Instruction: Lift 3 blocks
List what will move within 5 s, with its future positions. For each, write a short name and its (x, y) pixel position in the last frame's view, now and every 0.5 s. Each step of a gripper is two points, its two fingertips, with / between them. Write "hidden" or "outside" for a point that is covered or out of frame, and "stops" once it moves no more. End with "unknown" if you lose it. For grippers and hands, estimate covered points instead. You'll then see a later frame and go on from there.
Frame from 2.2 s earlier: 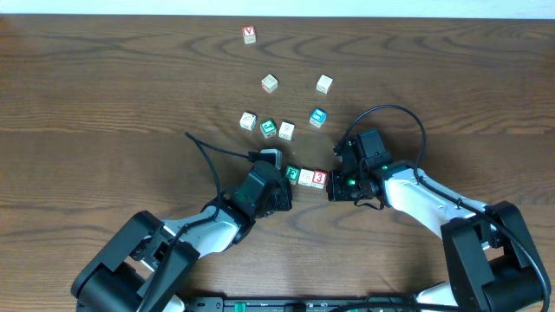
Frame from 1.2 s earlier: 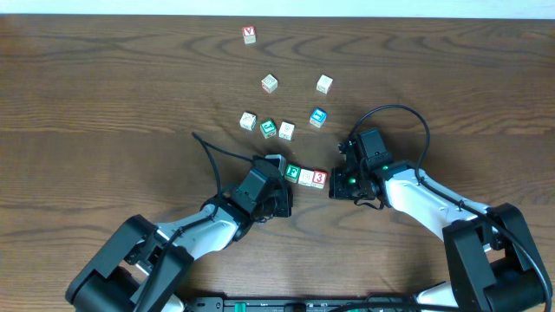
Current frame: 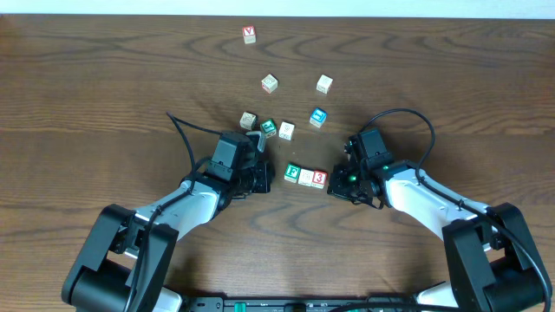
robot's right gripper: (331, 188)/(331, 188) (328, 185)/(328, 185) (327, 183)/(327, 183) (325, 184)/(325, 184) (326, 186)/(326, 186) (338, 169)/(338, 169) (326, 164)/(326, 164) (323, 168)/(323, 168) (322, 166)/(322, 166) (316, 167)/(316, 167) (315, 167)/(315, 167)

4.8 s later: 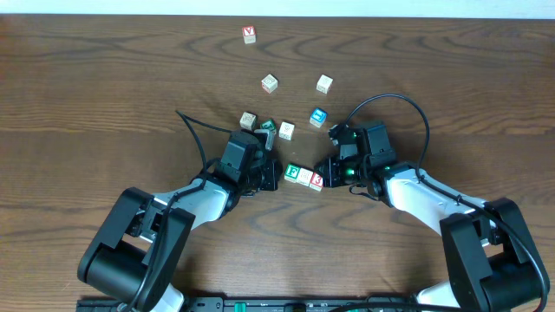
robot's left gripper: (280, 169)/(281, 169) (279, 170)/(281, 170) (283, 171)/(284, 171) (283, 171)/(284, 171) (283, 171)/(284, 171) (283, 171)/(284, 171) (283, 172)/(284, 172) (284, 174)/(285, 174) (284, 177)/(285, 177) stops
robot's right gripper: (315, 168)/(315, 168) (338, 168)/(338, 168) (336, 187)/(336, 187) (330, 182)/(330, 182) (325, 184)/(325, 184) (324, 181)/(324, 181) (324, 180)/(324, 180) stops

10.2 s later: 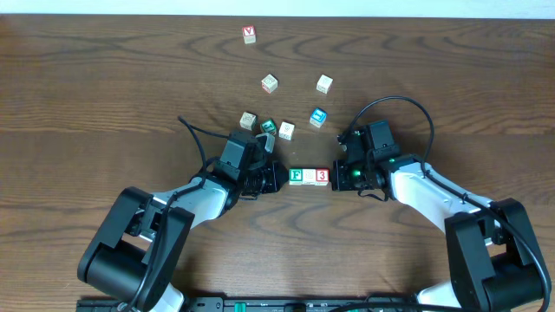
robot's left gripper: (288, 177)/(289, 177) (287, 177)/(288, 177) (288, 178)/(289, 178) (288, 177)/(289, 177) (287, 178)/(288, 178) (287, 177)/(288, 177) (288, 176)/(289, 176) (288, 174)/(289, 174) (290, 172)/(291, 172) (290, 172)/(291, 171) (292, 163)/(293, 163)

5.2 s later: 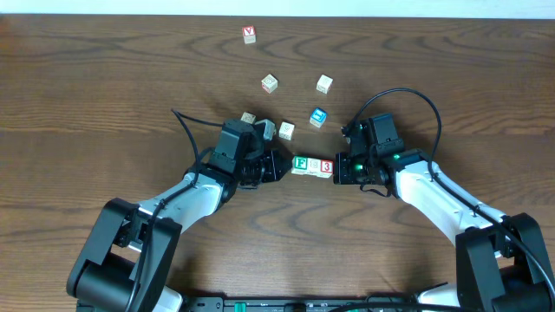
green F block: (299, 166) (299, 165) (299, 165) (298, 165) (299, 163) (298, 161) (298, 157) (297, 154) stops
white picture block: (313, 167) (313, 166) (312, 166) (312, 165) (312, 163) (311, 161) (311, 157) (311, 154) (310, 152) stops
red 3 block: (326, 169) (326, 168) (325, 166) (325, 165) (326, 163) (325, 161) (325, 158) (325, 154) (324, 151) stops
robot's left gripper: (291, 165)/(292, 164) (291, 167)/(292, 166) (291, 165)/(292, 165) (291, 165)/(292, 165) (291, 163)/(292, 163) (291, 160)/(292, 160) (291, 158)/(292, 158) (291, 154)/(292, 153) stops
robot's right gripper: (331, 169)/(331, 169) (330, 164)/(330, 164) (330, 164)/(330, 164) (330, 164)/(330, 164) (330, 162)/(330, 162) (330, 159)/(330, 159) (330, 157)/(330, 157) (330, 153)/(330, 153) (329, 150)/(329, 150) stops

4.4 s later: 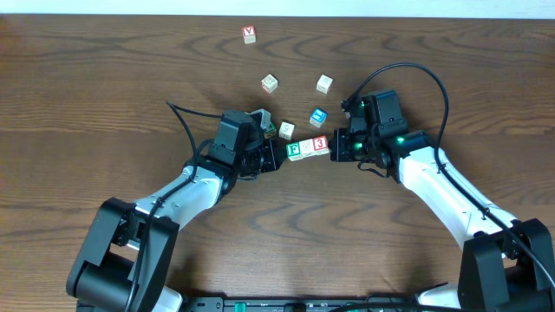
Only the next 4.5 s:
green F block: (294, 152) (294, 153) (295, 150) (297, 148) (297, 146) (298, 143) stops
robot's left gripper: (288, 153)/(289, 152) (288, 153)/(289, 152) (288, 150)/(289, 150) (289, 148)/(290, 148) (289, 146)/(290, 146) (290, 142)/(291, 142) stops

